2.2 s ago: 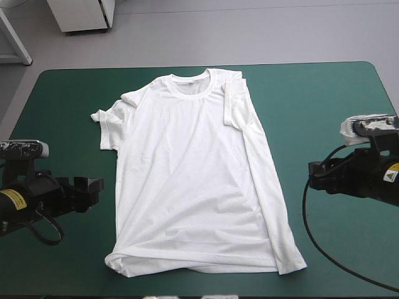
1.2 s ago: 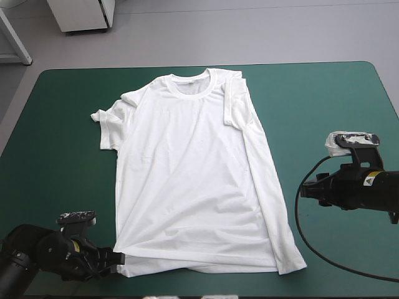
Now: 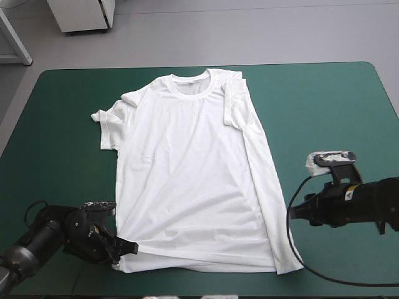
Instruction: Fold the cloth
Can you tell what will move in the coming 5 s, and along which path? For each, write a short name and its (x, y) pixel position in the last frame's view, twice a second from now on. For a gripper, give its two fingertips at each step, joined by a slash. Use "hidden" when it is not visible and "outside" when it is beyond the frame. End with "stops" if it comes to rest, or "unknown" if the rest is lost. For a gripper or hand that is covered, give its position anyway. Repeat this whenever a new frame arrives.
white T-shirt: (195, 178) (195, 178) (195, 178) (193, 172) (187, 139) (185, 93) (191, 68) (199, 53) (207, 39) (211, 41) (215, 83)
left gripper: (119, 257)/(117, 255) (119, 257)/(117, 255) (119, 257)/(117, 255) (119, 241)/(117, 239) (98, 166)/(96, 164) (51, 46)/(49, 44) outside outside outside outside (145, 84)/(142, 83)
right gripper: (307, 219)/(310, 199) (292, 272)/(292, 254) (290, 270)/(290, 255) (281, 250)/(282, 247) (278, 173)/(280, 170) (313, 48)/(315, 46) outside outside outside outside (291, 87)/(294, 86)

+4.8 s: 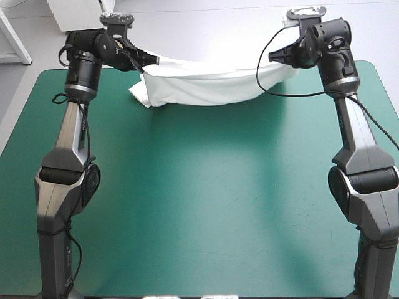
white T-shirt: (215, 77) (216, 96) (216, 121) (215, 148) (214, 167) (213, 172) stops
left gripper: (143, 68)/(140, 66) (149, 118)/(146, 117) (139, 174)/(137, 172) (125, 222)/(123, 220) (124, 251)/(120, 245) (128, 231)/(119, 216) (125, 147)/(109, 141) (139, 157)/(118, 156) (136, 159)/(119, 160) (134, 158)/(131, 158) (134, 158)/(131, 158)
right gripper: (293, 65)/(295, 64) (287, 131)/(290, 131) (296, 177)/(298, 176) (301, 220)/(303, 218) (304, 248)/(307, 242) (306, 229)/(312, 213) (310, 140)/(323, 138) (300, 133)/(322, 135) (299, 132)/(321, 134) (288, 127)/(308, 127) (281, 134)/(297, 133)

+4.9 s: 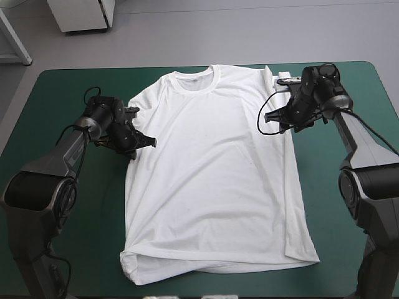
white T-shirt: (213, 172) (213, 172) (213, 172) (210, 160) (209, 115) (207, 96) (211, 71) (213, 92) (215, 121) (213, 151) (214, 163)
left gripper: (134, 158)/(131, 158) (134, 158)/(131, 158) (134, 158)/(131, 158) (131, 122)/(128, 121) (109, 65)/(107, 64) (92, 35)/(90, 33) (110, 16)/(107, 14) (121, 76)/(118, 75) (130, 149)/(127, 147) (123, 198)/(120, 196) (121, 214)/(112, 211)
right gripper: (281, 133)/(297, 131) (282, 139)/(297, 138) (285, 141)/(289, 141) (291, 121)/(294, 119) (308, 70)/(311, 69) (323, 47)/(326, 46) (315, 19)/(318, 18) (306, 79)/(309, 77) (298, 152)/(301, 150) (300, 194)/(302, 193) (295, 212)/(307, 211)

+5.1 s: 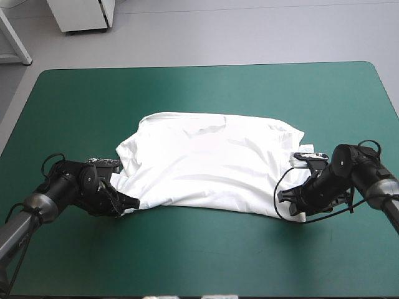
left gripper: (122, 215)/(110, 212) (109, 185)/(92, 183) (103, 176)/(84, 177) (110, 184)/(89, 185) (118, 191)/(99, 193) (116, 190)/(113, 190) (135, 171)/(132, 170) (152, 175)/(142, 173) (165, 179)/(149, 176) (121, 175)/(97, 176) (115, 176)/(93, 176)
right gripper: (292, 214)/(309, 214) (301, 175)/(317, 176) (303, 158)/(320, 161) (306, 151)/(323, 155) (308, 151)/(324, 156) (308, 151)/(324, 156) (309, 151)/(325, 155) (310, 151)/(326, 155) (311, 151)/(328, 155) (321, 153)/(341, 154) (308, 164)/(327, 165)

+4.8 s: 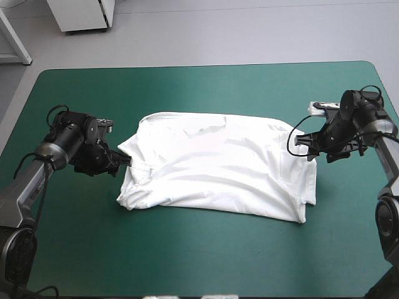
left gripper: (115, 176)/(92, 176) (113, 176)/(95, 176) (113, 176)/(95, 176) (114, 176)/(95, 176) (114, 176)/(96, 176) (115, 176)/(96, 175) (114, 174)/(94, 175) (126, 194)/(107, 195) (136, 207)/(119, 209) (136, 208)/(130, 208) (136, 207)/(133, 207)
right gripper: (309, 160)/(329, 162) (306, 171)/(322, 172) (308, 162)/(315, 162) (287, 153)/(289, 153) (255, 156)/(258, 156) (257, 160)/(264, 160) (276, 154)/(290, 153) (288, 150)/(303, 151) (293, 149)/(307, 151) (295, 156)/(311, 158) (293, 195)/(313, 194)

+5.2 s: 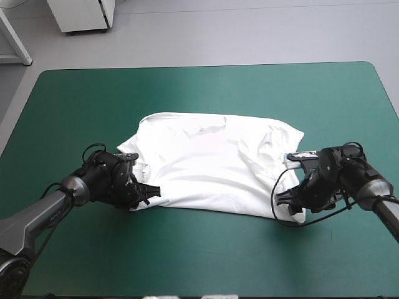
white T-shirt: (212, 164) (212, 164) (212, 164) (213, 148) (213, 132) stops
left gripper: (136, 207)/(133, 207) (136, 207)/(133, 207) (133, 203)/(130, 203) (133, 162)/(130, 161) (142, 122)/(139, 122) (147, 115)/(144, 115) (152, 116)/(148, 116) (164, 112)/(160, 111) (180, 104)/(177, 104) (211, 133)/(209, 133) (210, 140)/(208, 140)
right gripper: (292, 214)/(313, 212) (290, 220)/(307, 221) (295, 213)/(298, 212) (293, 168)/(295, 167) (290, 120)/(292, 119) (285, 116)/(288, 115) (280, 119)/(287, 118) (286, 110)/(297, 111) (297, 95)/(315, 97) (317, 93)/(333, 97) (310, 113)/(324, 116)

